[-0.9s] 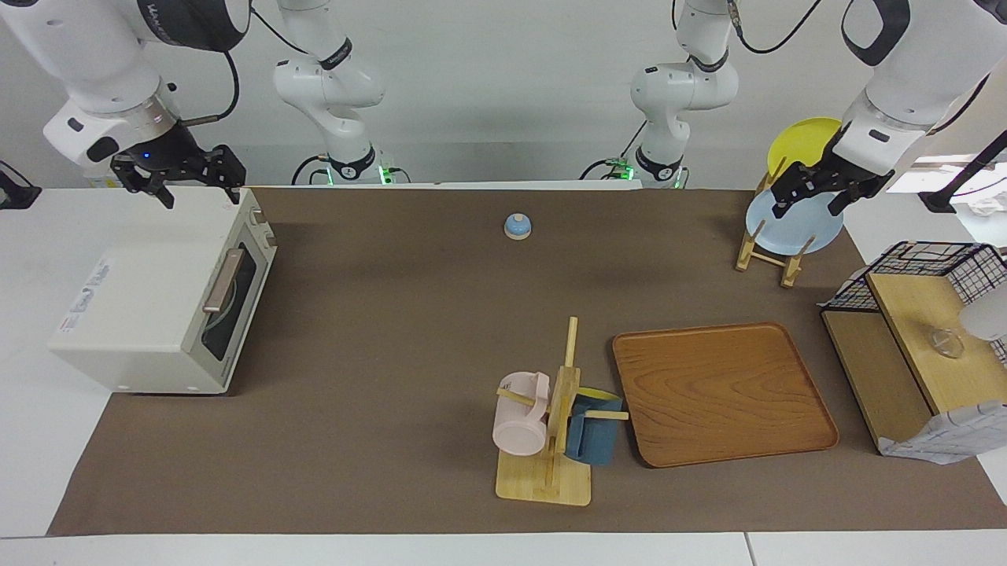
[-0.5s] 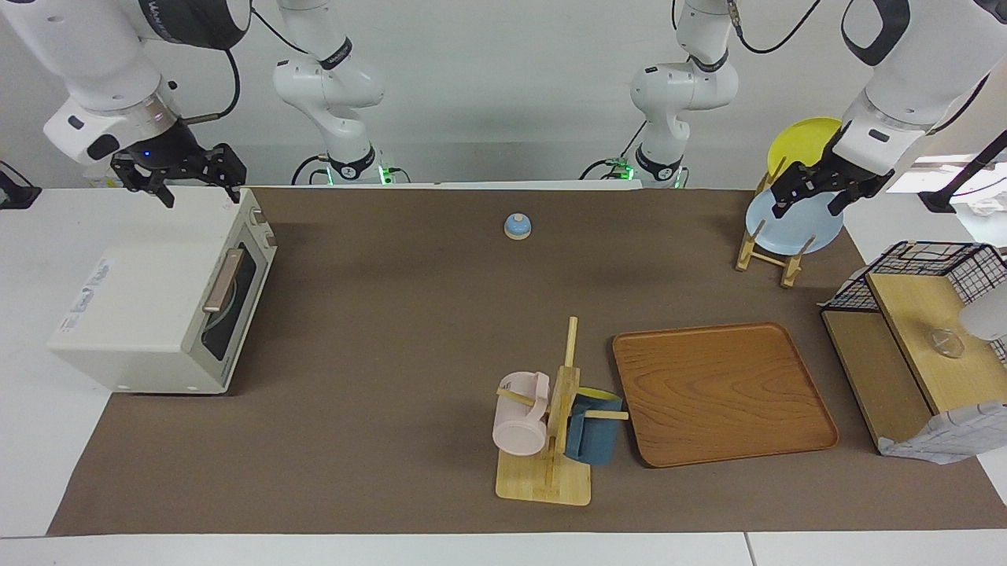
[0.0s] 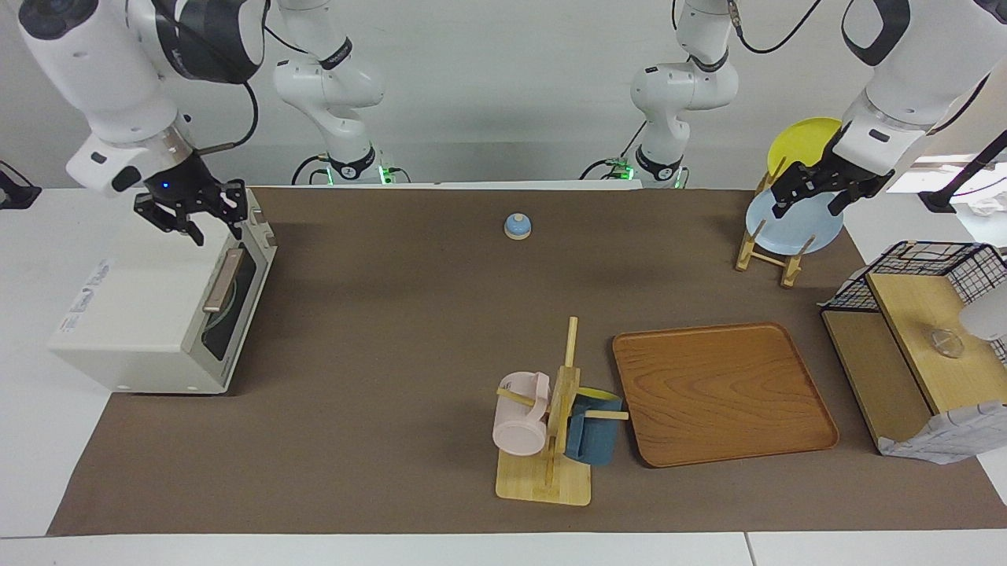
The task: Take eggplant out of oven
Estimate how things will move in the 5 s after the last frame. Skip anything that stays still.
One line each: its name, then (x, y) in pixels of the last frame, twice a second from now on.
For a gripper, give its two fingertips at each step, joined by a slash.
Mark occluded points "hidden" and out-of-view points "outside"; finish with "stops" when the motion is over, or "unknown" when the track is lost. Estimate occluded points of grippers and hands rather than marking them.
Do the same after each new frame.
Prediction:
toaster oven door: (234, 303) (234, 303) (236, 304) (246, 306) (270, 312) (279, 320) stops
pale green plate: hidden hidden hidden (196, 301) (214, 302) (226, 303) (234, 304) (235, 305) (269, 303) (405, 288) (489, 304)
dark eggplant: hidden hidden hidden hidden (231, 294) (245, 294) (255, 295) (256, 296) (270, 296) (373, 279) (465, 295)
robot's left gripper: (781, 213)/(834, 209) (781, 213)/(834, 209) (781, 213)/(834, 209) (781, 213)/(834, 209) (781, 213)/(834, 209) (781, 213)/(834, 209) (781, 213)/(834, 209) (781, 213)/(833, 209) (780, 213)/(833, 209) (788, 212)/(840, 207) (807, 218)/(853, 209)
robot's right gripper: (201, 240)/(238, 235) (223, 269)/(224, 269) (223, 282)/(224, 282) (277, 301)/(278, 301) (311, 324)/(311, 324) (335, 342)/(335, 341) (294, 304)/(319, 306) (271, 303)/(295, 304) (289, 304)/(291, 304) (460, 286)/(461, 287) (560, 312)/(565, 313)

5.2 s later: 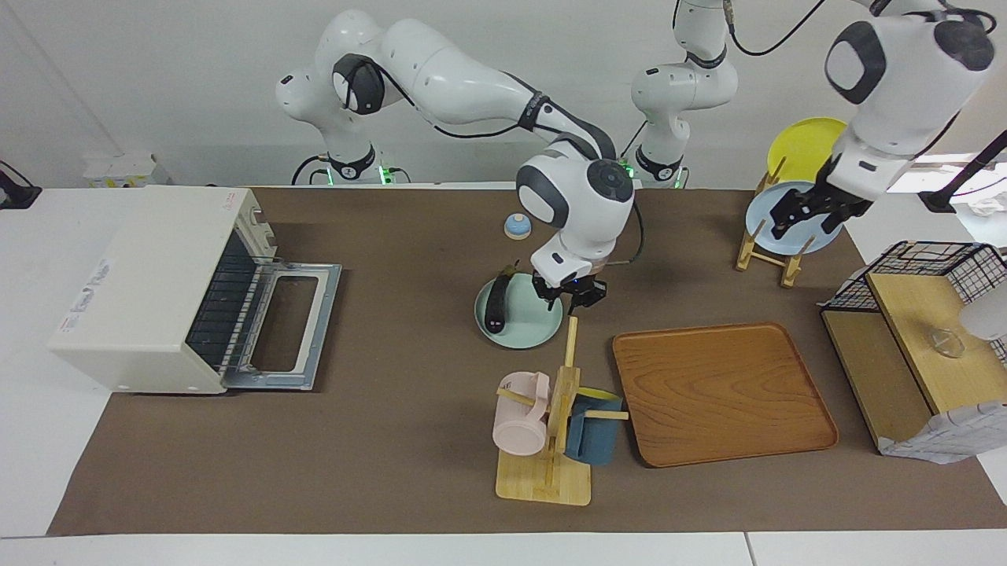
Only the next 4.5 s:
toaster oven door: (285, 325) (285, 325) (285, 325) (278, 319) (241, 305) stops
dark eggplant: (497, 300) (497, 300) (497, 300) (497, 300) (500, 302) (518, 308) (619, 326) (737, 391) stops
robot's left gripper: (774, 237)/(821, 230) (580, 301)/(622, 298) (557, 318)/(597, 316) (503, 300)/(544, 301) (488, 302)/(518, 303) (502, 308)/(515, 308) (620, 322)/(634, 319) (721, 392)/(736, 389) (729, 373)/(774, 366) (802, 195)/(854, 192)
robot's right gripper: (549, 309)/(566, 312) (374, 333)/(377, 333) (338, 336)/(339, 336) (323, 326)/(324, 326) (213, 274)/(224, 273) (174, 190)/(235, 184) (179, 199)/(240, 196) stops

